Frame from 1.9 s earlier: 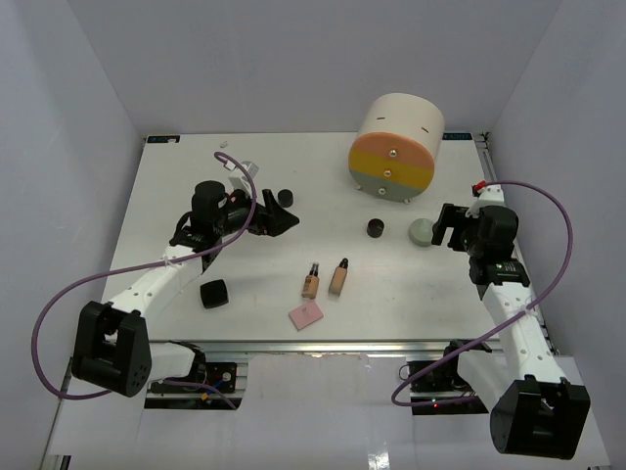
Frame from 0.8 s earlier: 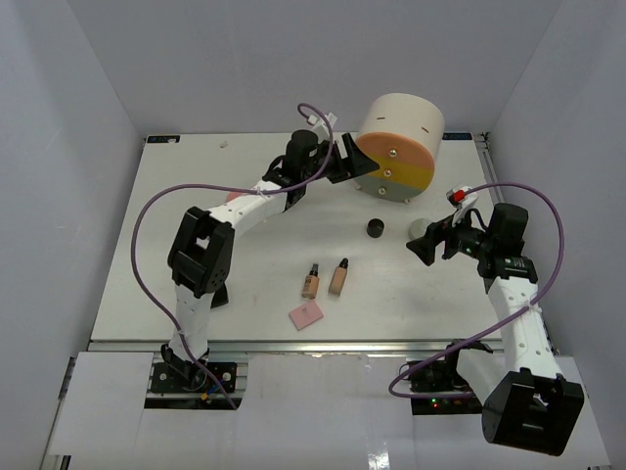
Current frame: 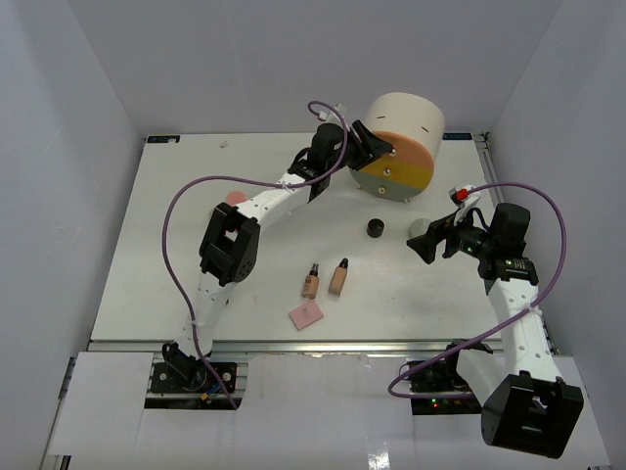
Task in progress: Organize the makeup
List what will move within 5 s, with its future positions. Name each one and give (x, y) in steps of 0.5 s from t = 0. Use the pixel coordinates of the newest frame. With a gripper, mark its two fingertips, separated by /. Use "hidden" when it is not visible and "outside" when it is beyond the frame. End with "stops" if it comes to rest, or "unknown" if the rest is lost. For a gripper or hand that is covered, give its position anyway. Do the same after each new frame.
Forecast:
orange arched drawer: (396, 139) (396, 139) (396, 139) (397, 142) (393, 156) (390, 164) stops
robot's left gripper: (380, 154)/(392, 146) (387, 155)/(395, 149) (392, 154)/(397, 150) (391, 158)/(395, 155) (380, 182)/(384, 179) (373, 186)/(391, 176) (355, 184)/(376, 182) (279, 197)/(307, 207) (246, 210)/(278, 220) stops
robot's right gripper: (407, 240)/(429, 224) (407, 239)/(430, 223) (407, 239)/(430, 223) (407, 239)/(429, 223) (407, 241)/(429, 225) (407, 242)/(428, 225) (404, 252)/(422, 230) (366, 279)/(379, 251) (364, 244)/(384, 223) (366, 242)/(388, 221) (363, 243)/(383, 224)

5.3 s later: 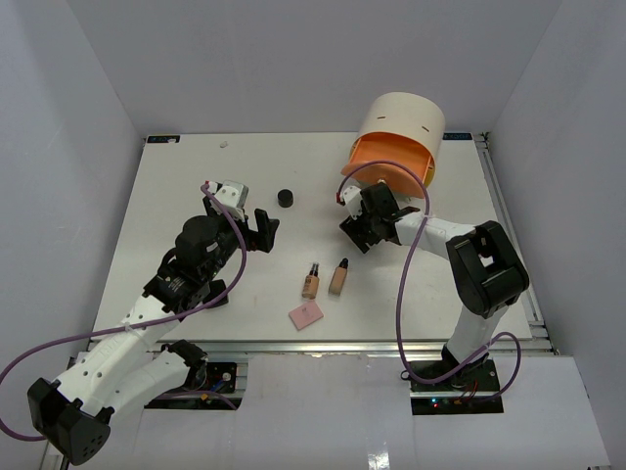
small black round jar: (364, 230) (358, 230) (348, 227) (363, 173) (412, 140) (406, 156) (398, 168) (395, 173) stops
small black round jar: (286, 198) (286, 198) (286, 198) (286, 198) (286, 198) (286, 198) (286, 198) (286, 198) (286, 198) (286, 198) (307, 178)
robot's left gripper: (245, 210)/(277, 220) (245, 209)/(277, 220) (245, 209)/(277, 219) (245, 209)/(277, 219) (245, 209)/(277, 219) (245, 210)/(277, 220) (254, 216)/(283, 224) (271, 198)/(296, 197) (272, 189)/(297, 189) (278, 199)/(294, 199) (284, 196)/(299, 196)
robot's right gripper: (358, 243)/(374, 227) (354, 245)/(364, 234) (345, 236)/(353, 223) (370, 163)/(382, 148) (406, 145)/(421, 137) (400, 158)/(420, 148) (413, 174)/(436, 162) (414, 223)/(432, 207) stops

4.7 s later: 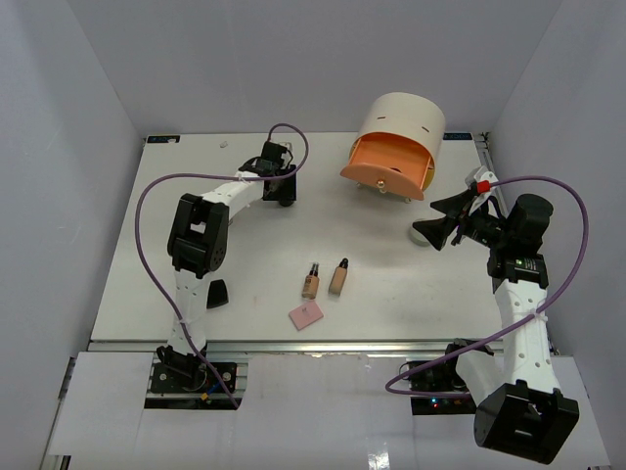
orange arched drawer: (388, 165) (388, 165) (388, 165) (388, 165) (387, 166) (387, 166) (389, 163) (395, 148) (400, 138) stops
small black round jar: (286, 198) (322, 164) (367, 144) (375, 158) hidden (369, 166) hidden hidden hidden hidden hidden
robot's left gripper: (279, 198)/(293, 198) (302, 173)/(317, 175) (359, 137)/(375, 142) (368, 150)/(383, 156) (365, 143)/(386, 150) (277, 169)/(278, 170) (265, 202)/(270, 203) (264, 201)/(272, 202) (267, 202)/(277, 204) (287, 208)/(302, 216) (363, 202)/(376, 201)
robot's right gripper: (413, 222)/(430, 203) (414, 221)/(431, 203) (415, 221)/(432, 203) (415, 221)/(433, 203) (414, 223)/(430, 205) (366, 248)/(366, 248) (368, 207)/(369, 206) (387, 174)/(388, 173) (393, 161)/(397, 156) (377, 185)/(389, 169) (425, 211)/(437, 205)

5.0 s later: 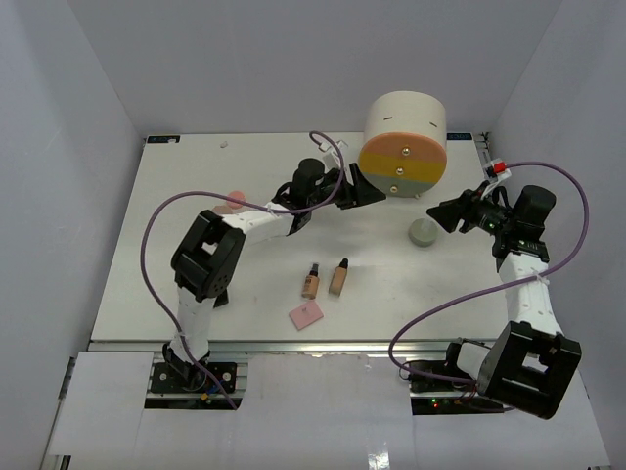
yellow drawer: (402, 158) (403, 158) (403, 157) (401, 155) (400, 154) (399, 154) (393, 162) (387, 174) stops
robot's left gripper: (370, 199)/(383, 196) (391, 184)/(404, 178) (396, 178)/(405, 171) (398, 173)/(403, 168) (394, 171)/(400, 164) (392, 169)/(398, 162) (385, 175)/(389, 170) (376, 193)/(380, 189) (370, 201)/(384, 189) (344, 194)/(364, 189) (280, 194)/(309, 207)
robot's right gripper: (428, 209)/(440, 203) (435, 202)/(449, 195) (438, 201)/(453, 194) (440, 202)/(453, 194) (440, 202)/(454, 195) (440, 204)/(453, 197) (441, 203)/(454, 197) (440, 205)/(454, 198) (435, 210)/(452, 202) (431, 214)/(455, 206) (419, 237)/(444, 235)

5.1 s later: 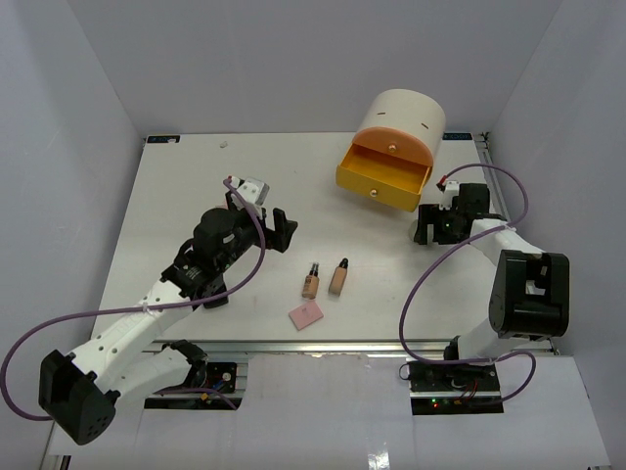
pale green round puff: (423, 232) (423, 228) (424, 228) (423, 235) (419, 247) (413, 202) (405, 182) (395, 183) (391, 183) stops
robot's left gripper: (266, 208)/(296, 221) (260, 203)/(291, 216) (259, 202)/(290, 215) (259, 202)/(290, 215) (259, 203)/(290, 215) (259, 203)/(290, 215) (259, 204)/(290, 216) (257, 204)/(288, 215) (242, 207)/(270, 209) (214, 223)/(240, 214) (207, 218)/(234, 209)
robot's right gripper: (414, 239)/(441, 238) (411, 233)/(439, 234) (410, 233)/(436, 235) (411, 243)/(435, 241) (409, 263)/(431, 255) (405, 238)/(424, 222) (398, 187)/(421, 176) (397, 181)/(423, 170) (392, 209)/(411, 188) (389, 233)/(402, 207) (389, 235)/(402, 208)

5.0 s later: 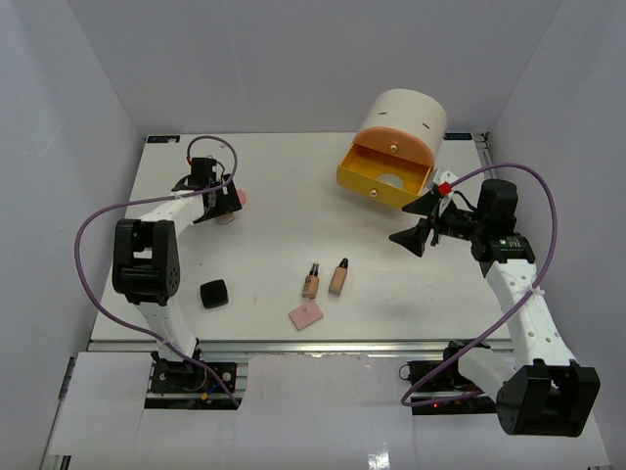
beige round puff: (224, 213) (224, 213) (226, 217) (318, 184) (368, 166) (371, 164) hidden (359, 171) stops
robot's left gripper: (207, 217)/(234, 209) (211, 214)/(235, 208) (216, 218)/(238, 211) (329, 178)/(351, 180) (366, 153)/(389, 155) (358, 155)/(386, 156) (329, 160)/(355, 163) (218, 189)/(245, 180) (222, 196)/(248, 189) (224, 200)/(247, 195) (227, 200)/(245, 197)

